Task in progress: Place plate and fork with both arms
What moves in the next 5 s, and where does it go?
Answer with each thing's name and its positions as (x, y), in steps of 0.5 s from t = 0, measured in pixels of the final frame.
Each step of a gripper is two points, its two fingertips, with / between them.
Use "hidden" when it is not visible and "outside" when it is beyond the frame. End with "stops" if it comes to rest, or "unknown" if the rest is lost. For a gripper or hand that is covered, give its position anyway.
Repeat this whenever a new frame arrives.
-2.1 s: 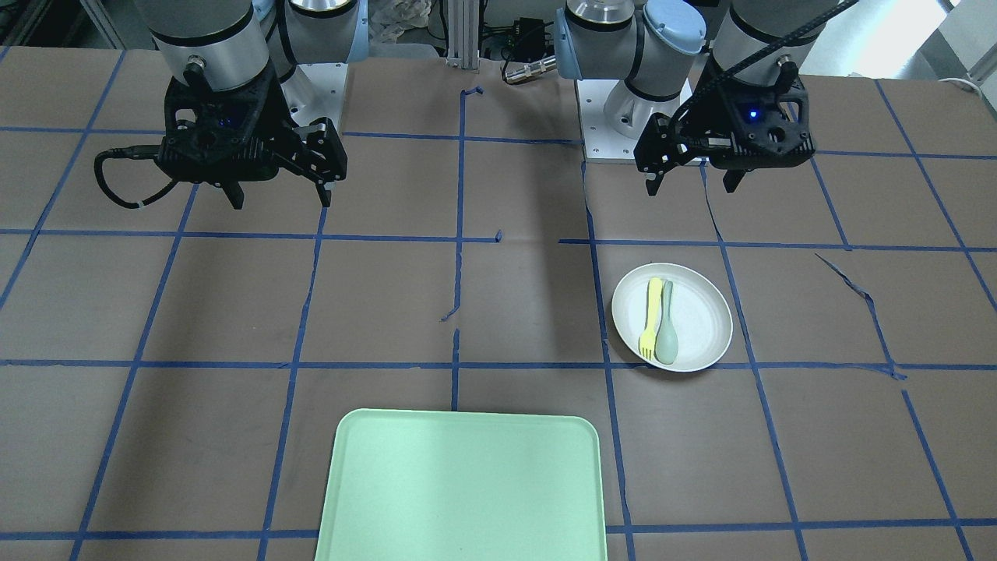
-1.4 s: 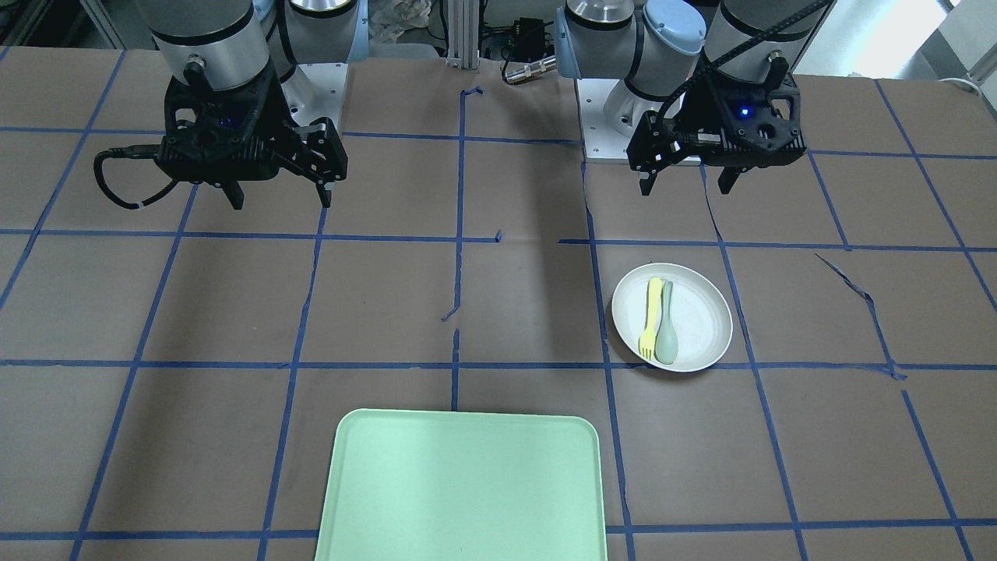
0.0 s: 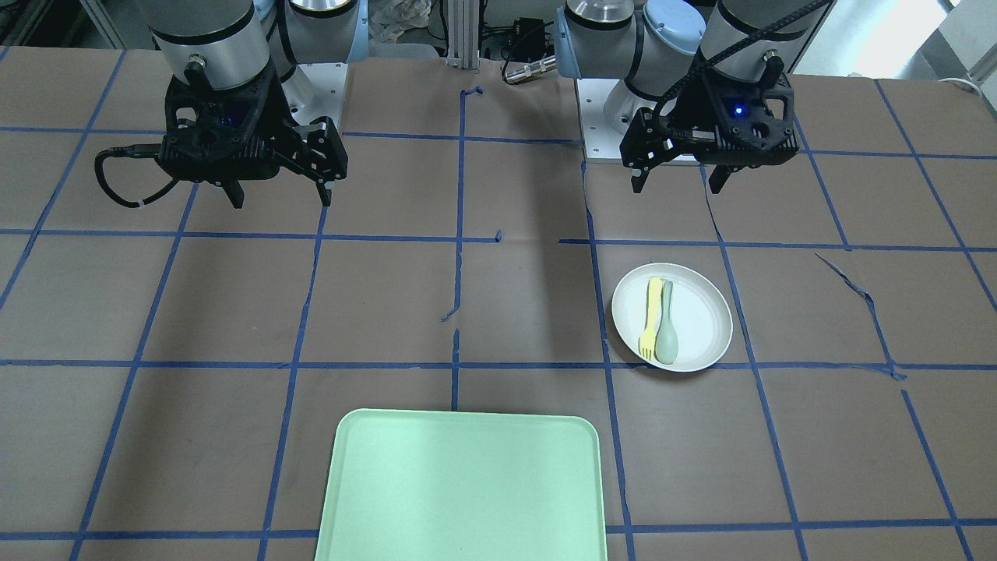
white round plate: (671, 316) (671, 316) (671, 316) (671, 316) (667, 321) (656, 333) (622, 382) (564, 450) (486, 508) (478, 508) (478, 508)
yellow plastic fork: (651, 318) (651, 318) (651, 318) (651, 318) (647, 322) (635, 333) (598, 379) (537, 445) (462, 510) stops
pale green spoon: (667, 323) (667, 323) (667, 323) (667, 323) (663, 326) (652, 335) (616, 380) (556, 445) (480, 506) stops
robot's left gripper: (709, 189)/(638, 189) (731, 233)/(666, 228) (755, 288)/(705, 280) (751, 307)/(709, 300) (725, 316)/(710, 313) (715, 325)/(713, 325) (682, 376)/(680, 376) (611, 465)/(608, 465) (553, 505)/(549, 505) (582, 492)/(551, 494) (663, 397)/(595, 400)

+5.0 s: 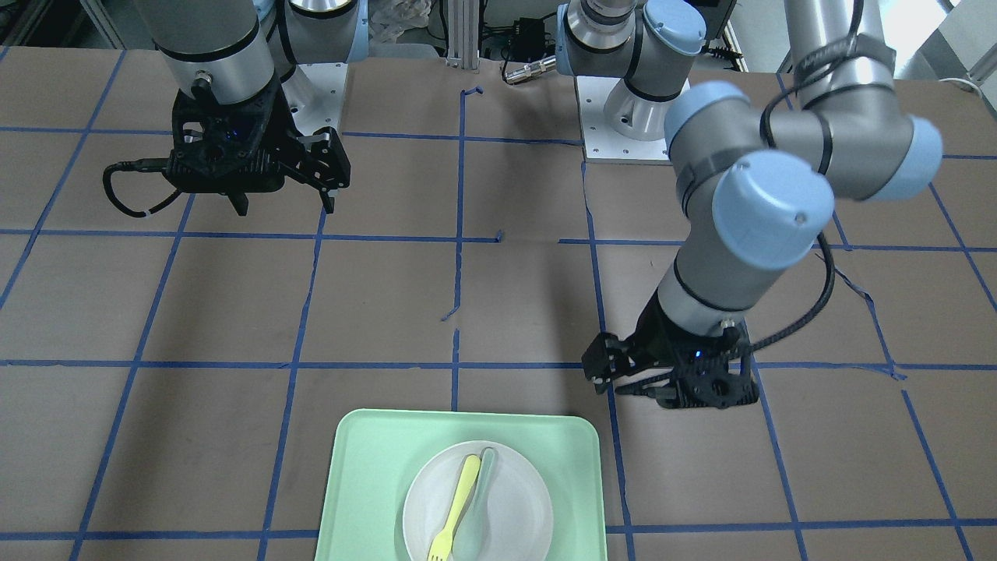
robot's left gripper: (666, 384)/(598, 388) (682, 244)/(608, 245) (669, 203)/(599, 204) stops
robot's right gripper: (329, 207)/(249, 209) (329, 208)/(250, 209) (344, 251)/(263, 251) (433, 395)/(352, 396) (481, 488)/(414, 476) (479, 494)/(435, 482) (483, 490)/(448, 481) (476, 488)/(451, 482) (474, 487)/(450, 482) (468, 485)/(453, 482) (461, 482)/(455, 481)

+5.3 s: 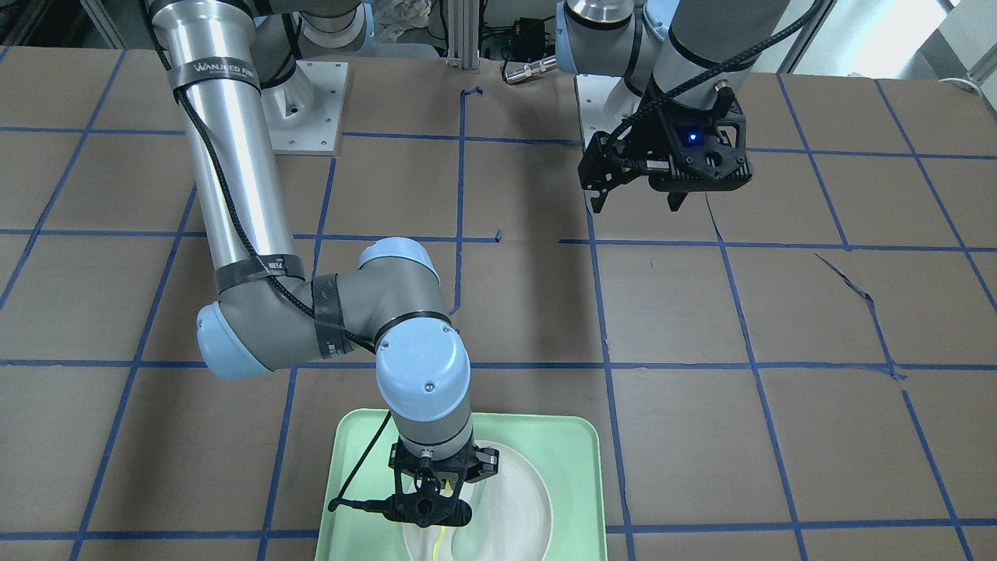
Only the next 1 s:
yellow plastic fork: (442, 514) (412, 515) (381, 516)
robot's right gripper: (453, 482)/(446, 481) (380, 476)/(374, 476) (384, 467)/(348, 466)

